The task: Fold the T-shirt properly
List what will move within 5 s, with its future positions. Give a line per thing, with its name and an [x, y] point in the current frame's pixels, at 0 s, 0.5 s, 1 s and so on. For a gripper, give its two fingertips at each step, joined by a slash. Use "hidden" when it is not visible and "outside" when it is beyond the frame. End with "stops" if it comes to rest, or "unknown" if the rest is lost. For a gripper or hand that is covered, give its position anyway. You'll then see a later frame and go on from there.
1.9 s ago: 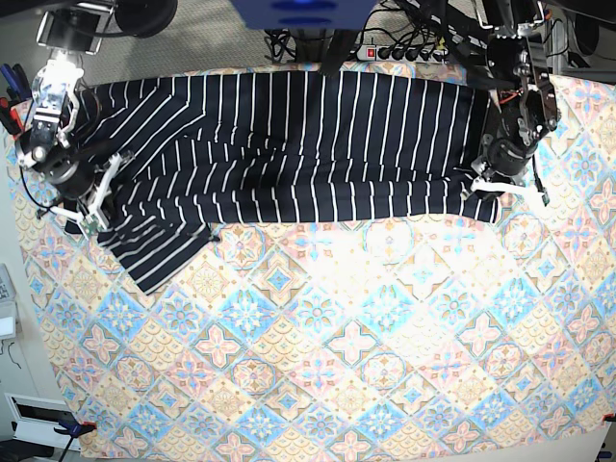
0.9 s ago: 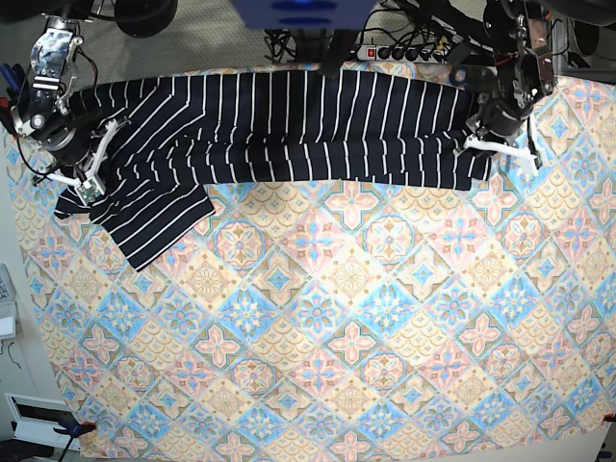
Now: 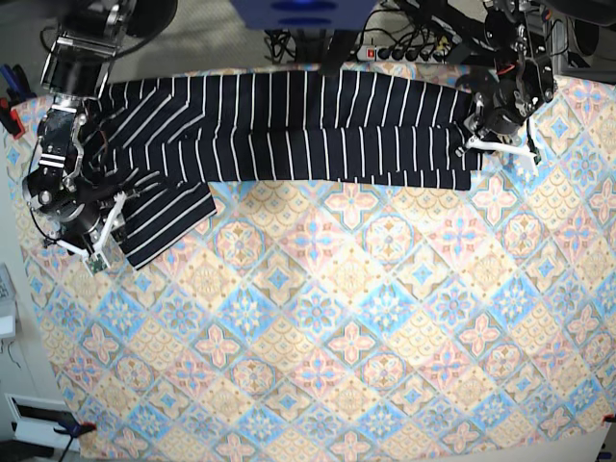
robot's left gripper: [474, 139]/[468, 144] [475, 139]/[468, 144] [475, 139]/[468, 144] [475, 139]/[468, 144] [475, 140]/[468, 145] [475, 140]/[468, 145] [475, 140]/[468, 145] [496, 138]/[490, 143] [497, 137]/[485, 148] [497, 136]/[484, 148] [492, 134]/[477, 148]
robot's right gripper: [118, 225]/[100, 234] [132, 223]/[115, 228] [142, 224]/[118, 231] [136, 223]/[131, 225] [91, 215]/[89, 216] [65, 171]/[62, 172] [80, 132]/[68, 139] [82, 153]/[65, 159] [97, 163]/[81, 168] [119, 122]/[115, 123] [112, 133]/[107, 135]

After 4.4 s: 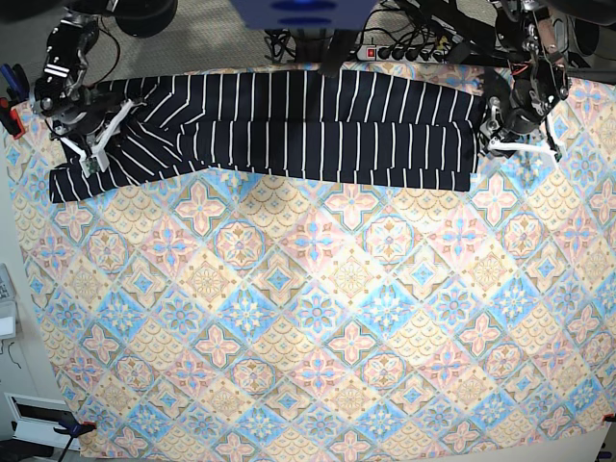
navy white-striped T-shirt: [264, 129] [264, 129] [264, 129] [264, 129] [264, 129] [261, 129] [259, 129] [293, 131] [339, 136] [313, 136] [299, 135]
robot's left gripper: [497, 137]/[484, 148] [492, 141]/[479, 153] [486, 141]/[465, 154] [479, 133]/[456, 144] [468, 128]/[443, 133] [456, 131]/[443, 134] [431, 135]/[428, 136] [491, 145]/[488, 146] [558, 154]/[556, 156] [429, 148]/[427, 149] [358, 132]/[355, 132]
robot's right gripper: [120, 125]/[116, 127] [111, 137]/[106, 139] [115, 135]/[111, 137] [115, 135]/[110, 137] [115, 136]/[111, 137] [115, 136]/[110, 138] [115, 136]/[110, 137] [139, 139]/[134, 141] [155, 148]/[151, 151] stops

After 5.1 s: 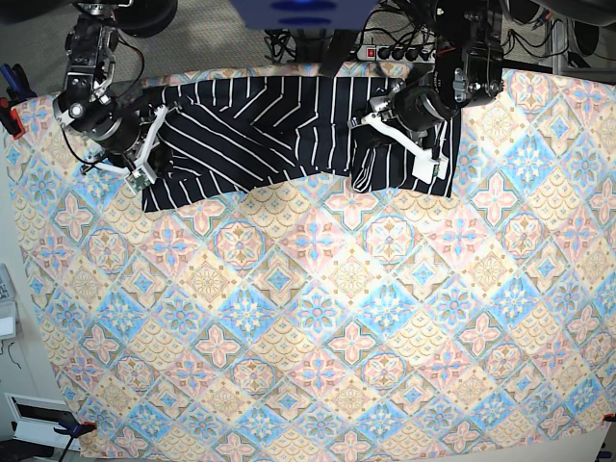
navy white-striped T-shirt: [297, 135] [297, 135] [297, 135] [297, 135] [297, 135] [295, 136] [301, 141] [321, 144] [342, 146] stops
robot's left gripper: [358, 131]/[355, 132] [375, 125]/[358, 126] [462, 147]/[446, 151] [486, 138]/[457, 142] [471, 125]/[440, 126] [451, 123]/[420, 123] [433, 131]/[426, 131] [485, 146]/[482, 147] stops
robot's right gripper: [154, 151]/[150, 154] [153, 151]/[149, 154] [154, 151]/[149, 154] [155, 152]/[151, 154] [154, 152]/[150, 154] [154, 152]/[150, 155] [154, 152]/[149, 155] [153, 148]/[134, 158] [191, 149]/[174, 157] [224, 130]/[207, 139] [211, 142]/[191, 151]

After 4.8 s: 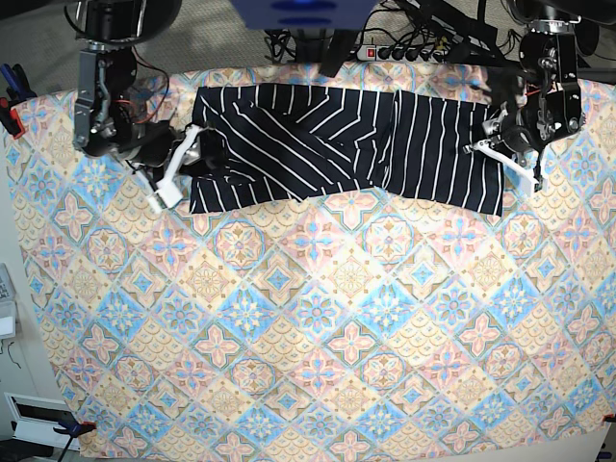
navy white-striped T-shirt: [346, 146] [348, 146] [348, 146] [348, 146] [348, 146] [347, 145] [344, 150] [325, 184] [317, 210] [358, 203] [364, 202]
robot's left gripper: [483, 144]/[479, 144] [484, 138]/[480, 139] [484, 138]/[480, 139] [484, 138]/[480, 139] [484, 138]/[480, 139] [484, 138]/[480, 139] [473, 141]/[470, 142] [436, 166]/[433, 167] [405, 177]/[402, 178] [405, 171]/[402, 172] [407, 167]/[401, 169]
robot's right gripper: [221, 145]/[205, 153] [216, 143]/[195, 152] [223, 143]/[202, 152] [230, 139]/[196, 155] [247, 134]/[215, 146] [256, 139]/[234, 148] [243, 142]/[241, 143] [206, 189]/[204, 191] [268, 219]/[266, 221] [347, 203]/[345, 205] [370, 196]/[361, 207]

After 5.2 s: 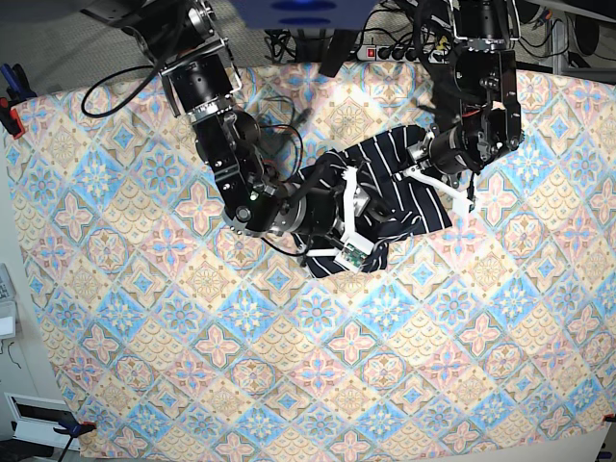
robot's left gripper: [407, 167]/[401, 169] [416, 168]/[410, 170] [430, 164]/[402, 173] [467, 153]/[432, 166] [472, 155]/[437, 171] [471, 154]/[437, 170] [471, 153]/[437, 170] [471, 153]/[436, 169] [447, 139]/[433, 143] [392, 121]/[380, 123] [409, 136]/[397, 138]
robot's right gripper: [377, 204]/[365, 222] [306, 250]/[297, 259] [317, 223]/[315, 225] [321, 212]/[319, 214] [366, 156]/[365, 159] [401, 191]/[400, 194] [364, 245]/[362, 247] [428, 192]/[427, 195] [403, 235]/[402, 238] [344, 264]/[342, 266] [348, 232]/[346, 234]

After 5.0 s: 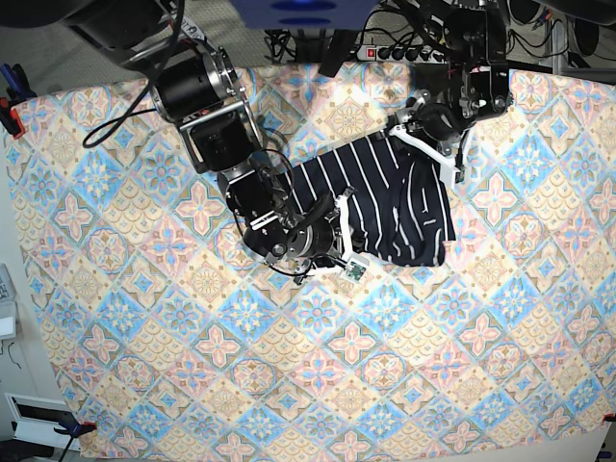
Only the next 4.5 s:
navy white-striped T-shirt: [372, 200] [364, 209] [373, 218] [379, 218] [379, 218] [354, 216] [330, 214] [322, 217] [308, 228] [294, 239]
robot's left gripper: [409, 136]/[397, 138] [438, 180]/[427, 183] [444, 228]/[433, 231] [466, 156]/[454, 159] [458, 178]/[447, 182] [416, 237]/[405, 240] [400, 243]/[389, 246] [480, 197]/[469, 201] [490, 167]/[479, 171] [490, 166]/[479, 171]
robot's right gripper: [348, 232]/[346, 234] [301, 222]/[300, 224] [276, 227]/[275, 230] [289, 248]/[287, 250] [297, 218]/[295, 220] [274, 196]/[272, 198] [246, 220]/[244, 222] [353, 203]/[351, 205] [366, 164]/[365, 166] [348, 185]/[347, 187]

